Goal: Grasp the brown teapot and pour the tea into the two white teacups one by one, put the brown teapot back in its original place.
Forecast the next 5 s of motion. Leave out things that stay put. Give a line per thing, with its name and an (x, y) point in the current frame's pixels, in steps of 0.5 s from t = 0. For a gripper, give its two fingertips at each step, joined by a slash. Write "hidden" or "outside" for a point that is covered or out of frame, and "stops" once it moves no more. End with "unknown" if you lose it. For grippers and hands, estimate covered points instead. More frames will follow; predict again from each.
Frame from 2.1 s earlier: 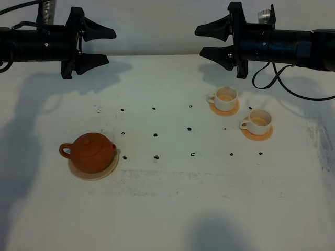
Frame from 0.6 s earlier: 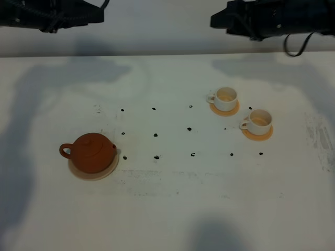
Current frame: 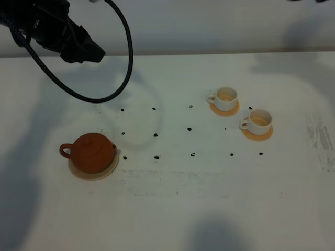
left gripper: (105, 52)/(100, 61) (100, 57)/(95, 66) (96, 64)/(90, 71) (92, 73)/(85, 81) (75, 85)/(67, 92) (77, 90)/(69, 96) (82, 94)/(75, 100) (83, 94)/(76, 101) (74, 95)/(69, 104) (66, 95)/(62, 107) (60, 98)/(56, 114)

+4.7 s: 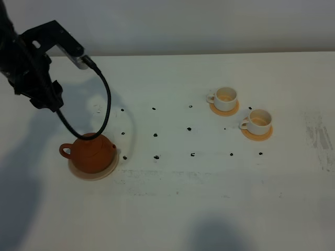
left gripper: (63, 96)/(59, 108) (59, 99)/(55, 118) (53, 103)/(49, 127) (53, 112)/(53, 137) (50, 121)/(49, 145) (52, 126)/(47, 148) (62, 132)/(55, 153) (68, 138)/(62, 157) (72, 142)/(67, 158) (71, 147)/(68, 158) (71, 148)/(69, 157)

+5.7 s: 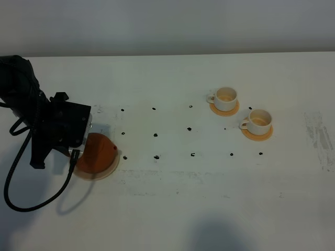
brown teapot: (92, 153) (94, 153) (97, 153) (102, 127) (123, 104) (153, 91) (169, 82) (180, 85) (188, 82) (192, 77) (190, 77)
left gripper: (71, 151)/(70, 155) (72, 150)/(71, 154) (74, 150)/(73, 154) (79, 128)/(78, 132) (101, 107)/(100, 111) (134, 96)/(132, 100) (151, 87)/(150, 91) (163, 87)/(162, 91) (172, 84)/(170, 88) (175, 79)/(174, 83) (175, 77)/(173, 81)

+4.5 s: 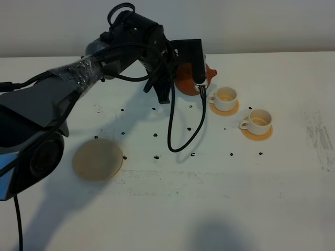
brown teapot: (192, 77) (190, 77) (193, 76) (196, 75) (199, 74) (202, 73) (204, 73) (203, 72) (205, 71) stops
left gripper: (175, 79)/(174, 83) (175, 77)/(173, 81) (178, 75)/(176, 79) (181, 72)/(179, 77) (184, 69)/(182, 74) (187, 65)/(186, 70) (189, 64)/(187, 68) (190, 62)/(188, 65) (192, 59)/(189, 63) stops

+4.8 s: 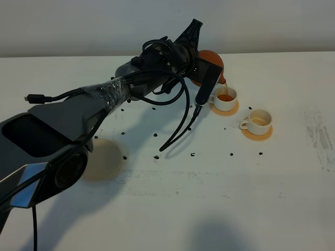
brown teapot: (206, 68) (205, 69) (204, 70) (204, 69) (204, 69) (204, 69) (204, 69) (204, 69) (200, 70) (201, 74) (184, 70)
left gripper: (193, 57)/(191, 61) (193, 57)/(190, 60) (193, 57)/(190, 60) (193, 57)/(190, 60) (193, 57)/(190, 60) (193, 56)/(190, 60) (193, 56)/(191, 60) (193, 57)/(190, 60) (186, 59)/(184, 63) (185, 67)/(184, 71) (168, 71)/(166, 75)

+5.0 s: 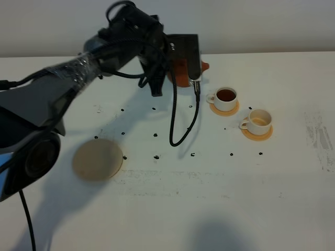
brown teapot: (184, 70) (182, 81) (180, 94) (184, 102) (193, 96) (202, 91) (217, 87) (232, 87) (234, 94) (233, 92) (232, 90)
left gripper: (168, 71)/(166, 75) (164, 85)/(163, 89) (162, 99)/(161, 103) (165, 108)/(164, 112) (175, 101)/(173, 106) (184, 95)/(183, 99) (198, 90)/(196, 94) (211, 88)/(210, 93) (214, 93)/(213, 97) (213, 89)/(212, 93) (213, 85)/(211, 89)

